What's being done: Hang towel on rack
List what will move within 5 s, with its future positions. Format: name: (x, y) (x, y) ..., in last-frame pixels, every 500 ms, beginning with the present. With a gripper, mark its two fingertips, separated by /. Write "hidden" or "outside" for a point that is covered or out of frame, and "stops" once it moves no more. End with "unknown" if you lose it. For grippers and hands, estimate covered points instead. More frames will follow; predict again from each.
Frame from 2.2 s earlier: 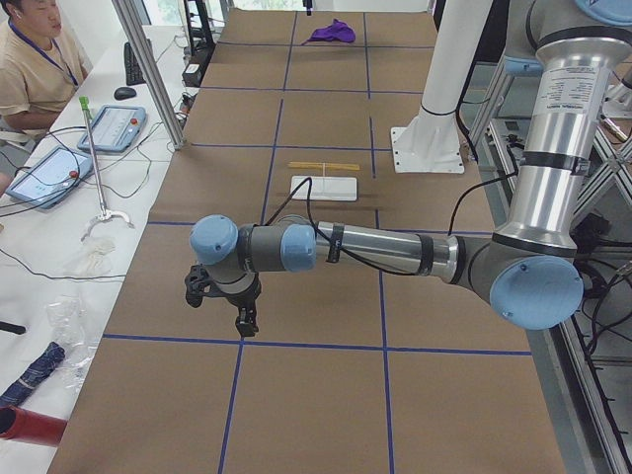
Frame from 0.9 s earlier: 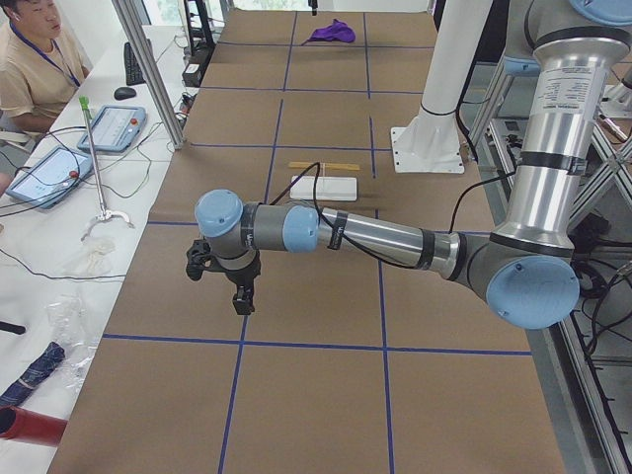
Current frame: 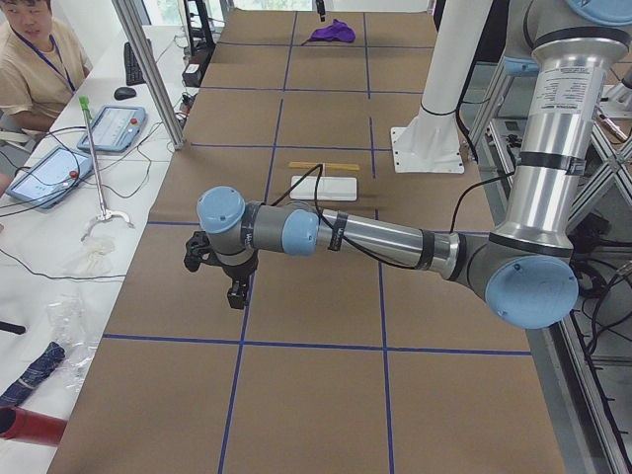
purple towel: (332, 33) (332, 33) (332, 33) (332, 33) (332, 33) (322, 34) (314, 38) (309, 47) (310, 65) (311, 83) (313, 90)
robot's left gripper: (244, 304)/(253, 271) (244, 304)/(253, 271) (244, 302)/(253, 270) (244, 301)/(253, 269) (243, 301)/(252, 268) (241, 297)/(251, 264) (233, 288)/(246, 257) (237, 262)/(250, 231) (258, 212)/(262, 183) (274, 161)/(270, 134) (288, 130)/(277, 105)
robot's right gripper: (323, 22)/(319, 14) (325, 28)/(322, 21) (329, 33)/(326, 26) (332, 33)/(330, 30) (331, 31)/(331, 31) (322, 26)/(322, 26) (314, 19)/(314, 19) (306, 31)/(306, 31) (304, 55)/(305, 55) (310, 68)/(310, 68) (313, 76)/(313, 76)

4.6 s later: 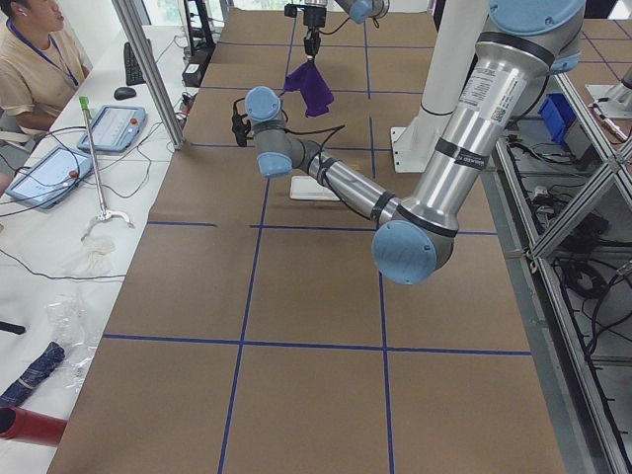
purple towel: (311, 87) (314, 91) (317, 94) (319, 98) (319, 99) (320, 99) (314, 106) (290, 134) (298, 151) (310, 163) (315, 170)
robot's left gripper: (279, 153)/(273, 126) (288, 125)/(276, 101) (290, 110)/(275, 88) (297, 105)/(283, 84) (301, 105)/(288, 86) (296, 100)/(293, 97) (293, 97)/(293, 97) (294, 98)/(294, 97) (306, 108)/(305, 108) (318, 144)/(318, 143) (323, 171)/(322, 171)
robot's right gripper: (311, 70)/(311, 70) (314, 77)/(314, 77) (318, 79)/(318, 79) (321, 82)/(321, 82) (321, 82)/(321, 82) (321, 82)/(321, 82) (322, 82)/(321, 82) (326, 79)/(320, 77) (317, 65)/(309, 61) (304, 56)/(300, 49) (297, 52)/(295, 44)

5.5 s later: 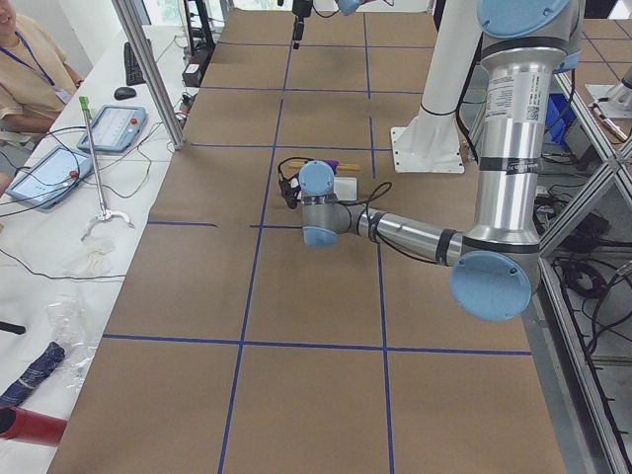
robot's left gripper: (319, 189)/(316, 180) (311, 211)/(302, 185) (290, 254)/(292, 224) (256, 325)/(272, 294) (260, 366)/(275, 331) (277, 351)/(287, 315) (283, 330)/(291, 295) (284, 323)/(292, 290) (281, 325)/(291, 292) (279, 319)/(289, 287) (271, 310)/(282, 279)
robot's right gripper: (295, 50)/(295, 42) (294, 49)/(294, 39) (292, 31)/(290, 21) (299, 16)/(297, 6) (310, 13)/(307, 4) (312, 13)/(310, 4) (312, 10)/(310, 2) (313, 11)/(311, 3) stops

